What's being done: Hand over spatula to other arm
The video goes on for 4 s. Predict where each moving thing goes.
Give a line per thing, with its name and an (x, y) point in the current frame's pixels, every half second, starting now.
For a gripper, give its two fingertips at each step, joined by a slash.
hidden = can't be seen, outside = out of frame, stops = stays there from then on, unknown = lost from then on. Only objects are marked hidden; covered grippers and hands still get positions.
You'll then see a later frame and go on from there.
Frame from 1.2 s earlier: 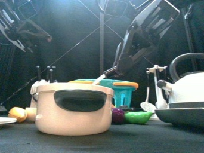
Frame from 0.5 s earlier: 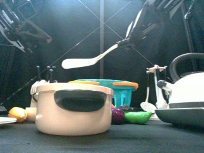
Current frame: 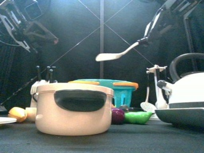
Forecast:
white slotted spatula with black handle: (119, 52) (123, 55) (122, 62) (120, 69) (120, 71) (120, 71) (120, 70) stops
left gripper: (57, 40)/(56, 43) (85, 43)/(84, 52) (106, 52)/(103, 61) (127, 61)/(122, 70) (132, 65)/(130, 69) (133, 66)/(131, 69) (132, 65)/(130, 68) (130, 64)/(129, 68) (129, 63)/(127, 67)
right gripper: (142, 40)/(146, 43) (139, 46)/(142, 49) (139, 51)/(143, 53) (139, 55)/(143, 58) (137, 55)/(141, 58) (136, 56)/(141, 58) (140, 52)/(143, 54) (144, 45)/(147, 47) (148, 39)/(150, 41)

